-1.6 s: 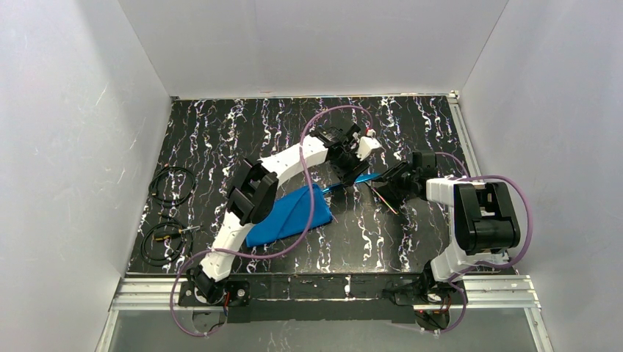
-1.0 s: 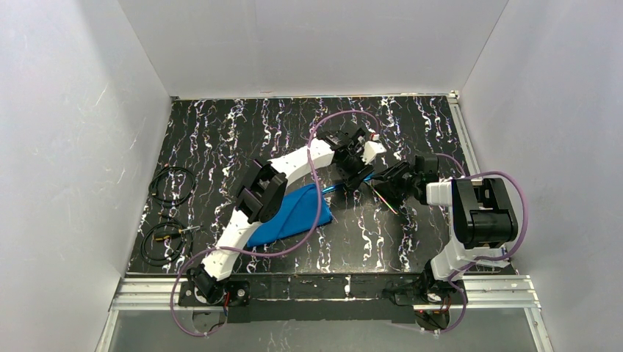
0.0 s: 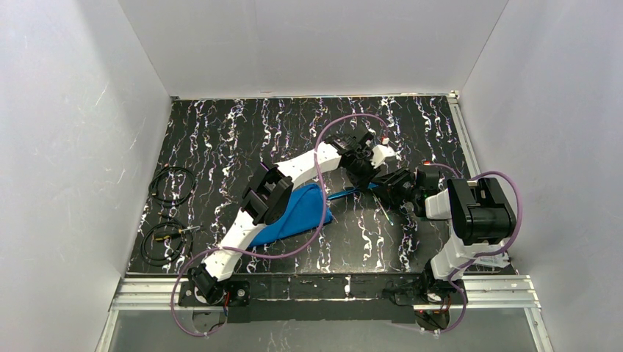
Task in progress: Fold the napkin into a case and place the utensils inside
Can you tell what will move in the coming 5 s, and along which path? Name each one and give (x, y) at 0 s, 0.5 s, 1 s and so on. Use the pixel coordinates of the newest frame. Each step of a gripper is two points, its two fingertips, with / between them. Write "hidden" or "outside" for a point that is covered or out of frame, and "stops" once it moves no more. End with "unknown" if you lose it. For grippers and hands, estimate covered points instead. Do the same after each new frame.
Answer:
blue knife: (354, 191) (354, 192) (355, 193) (356, 194) (360, 194) (363, 184) (363, 172) (358, 165) (345, 166) (324, 172) (308, 186)
left gripper: (362, 190)/(369, 185) (360, 190)/(367, 185) (359, 192)/(366, 187) (359, 190)/(366, 186) (356, 186)/(365, 182) (354, 183)/(361, 180) (354, 185)/(361, 182) (352, 184)/(358, 181) (342, 184)/(347, 182) (313, 195)/(319, 192) (298, 207)/(304, 204)
right gripper: (373, 182)/(376, 190) (373, 182)/(376, 190) (373, 183)/(376, 191) (374, 185)/(376, 192) (377, 185)/(378, 192) (379, 173)/(380, 180) (378, 160)/(377, 166) (378, 149)/(375, 155) (369, 144)/(368, 149) (358, 148)/(357, 153) (336, 165)/(337, 170)

